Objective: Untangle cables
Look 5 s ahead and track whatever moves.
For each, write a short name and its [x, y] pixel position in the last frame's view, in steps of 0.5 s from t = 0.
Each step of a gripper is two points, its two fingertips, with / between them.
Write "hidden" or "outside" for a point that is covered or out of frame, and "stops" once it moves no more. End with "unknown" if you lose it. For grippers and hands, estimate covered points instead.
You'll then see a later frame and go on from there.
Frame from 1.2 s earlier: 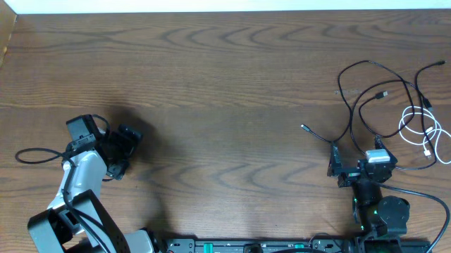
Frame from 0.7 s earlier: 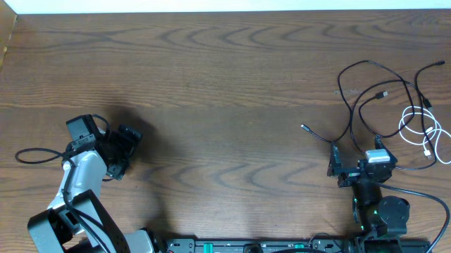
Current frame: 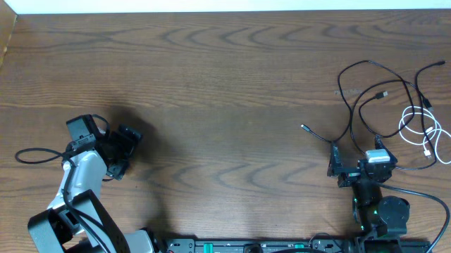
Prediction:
robot's left gripper: [125, 163]/[139, 135] [125, 163]/[139, 135] [126, 171]/[142, 144] [127, 175]/[143, 148] [126, 174]/[142, 147] [125, 173]/[142, 146] [124, 171]/[140, 145] [121, 153]/[139, 130] [149, 132]/[178, 126] [147, 154]/[176, 149] [142, 161]/[172, 155]

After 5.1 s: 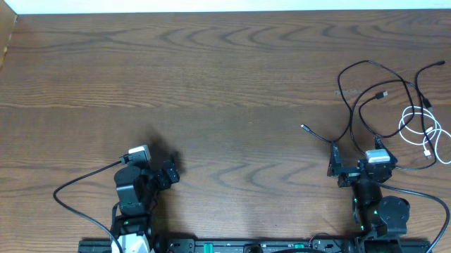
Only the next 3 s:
robot's left gripper: [141, 164]/[171, 157] [134, 156]/[165, 150] [126, 148]/[160, 143] [125, 144]/[160, 141] [131, 143]/[167, 142] stops

